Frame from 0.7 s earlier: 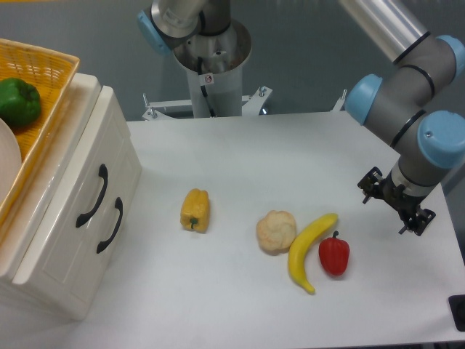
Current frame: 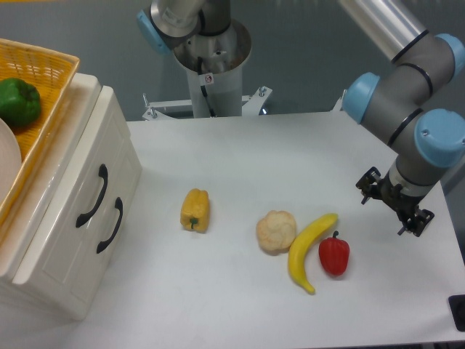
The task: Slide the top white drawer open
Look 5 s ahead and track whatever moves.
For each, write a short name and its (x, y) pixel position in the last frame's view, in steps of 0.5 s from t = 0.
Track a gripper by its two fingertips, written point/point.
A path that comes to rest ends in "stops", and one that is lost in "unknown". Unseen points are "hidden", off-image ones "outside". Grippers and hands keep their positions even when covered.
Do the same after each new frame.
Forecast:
gripper: (401, 228)/(367, 200) (390, 227)/(355, 199) (368, 227)/(333, 201) (317, 218)/(279, 197) (244, 214)/(203, 194) (180, 213)/(137, 197) (153, 210)/(109, 194) (149, 207)/(105, 193) (142, 206)/(98, 192) (142, 206)/(98, 193) (140, 210)/(97, 196)

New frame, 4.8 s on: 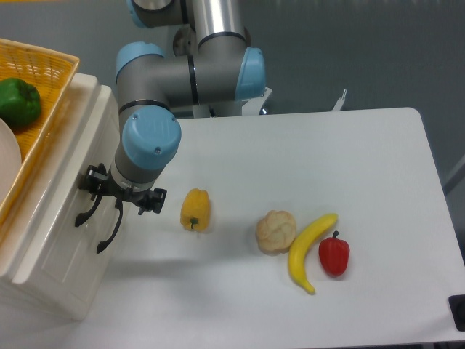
top white drawer: (35, 188) (38, 188) (41, 189) (49, 190) (61, 192) (71, 194) (81, 195) (91, 197) (100, 198) (105, 199) (108, 200)
gripper: (140, 210)/(97, 196) (142, 213)/(99, 199) (149, 214)/(107, 199) (158, 215)/(116, 200) (174, 217)/(131, 202) (184, 219)/(142, 204) (196, 220)/(154, 206) (208, 221)/(165, 207) (218, 221)/(176, 208) (226, 221)/(183, 208) (229, 222)/(186, 209)

